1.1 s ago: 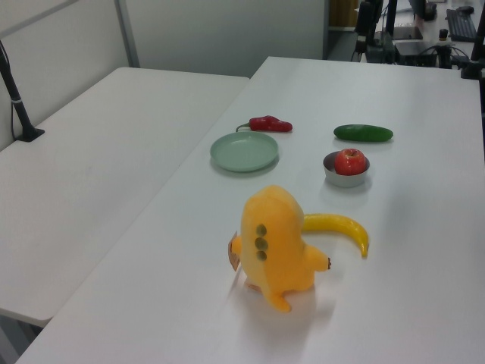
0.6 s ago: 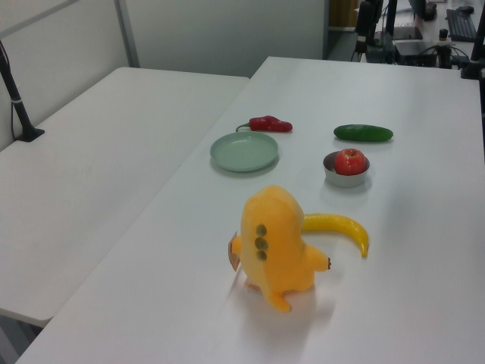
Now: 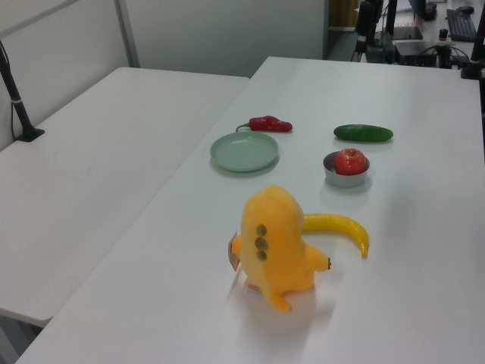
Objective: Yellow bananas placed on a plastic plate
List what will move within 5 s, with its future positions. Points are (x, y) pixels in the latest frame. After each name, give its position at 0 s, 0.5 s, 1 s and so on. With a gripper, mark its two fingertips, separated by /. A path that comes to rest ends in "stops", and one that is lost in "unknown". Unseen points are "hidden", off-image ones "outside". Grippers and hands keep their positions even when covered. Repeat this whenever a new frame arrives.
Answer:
yellow banana: (333, 225) (333, 225) (333, 225) (333, 225) (333, 225) (333, 225) (333, 225) (329, 218) (297, 171) (268, 130) (251, 126)
gripper: (368, 41)/(359, 52) (368, 57)/(361, 69) (372, 100)/(371, 116) (380, 153)/(382, 172) (363, 180)/(360, 199) (347, 203)/(340, 221) (344, 214)/(339, 231) (340, 219)/(339, 226) (309, 173)/(306, 178) (280, 131)/(275, 135) (261, 130)/(256, 133)

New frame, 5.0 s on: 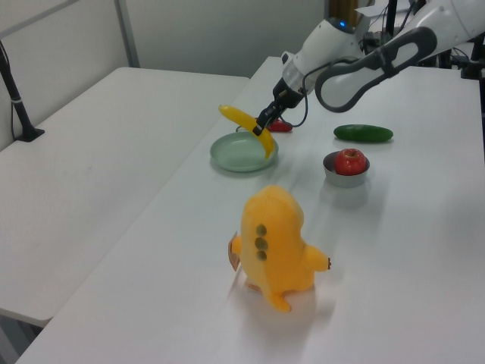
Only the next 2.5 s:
yellow banana: (251, 126) (248, 137) (247, 143) stops
gripper: (261, 130)/(256, 134) (258, 134)/(252, 137) (262, 125)/(248, 134) (271, 99)/(255, 109) (339, 51)/(324, 61) (384, 35)/(372, 46)

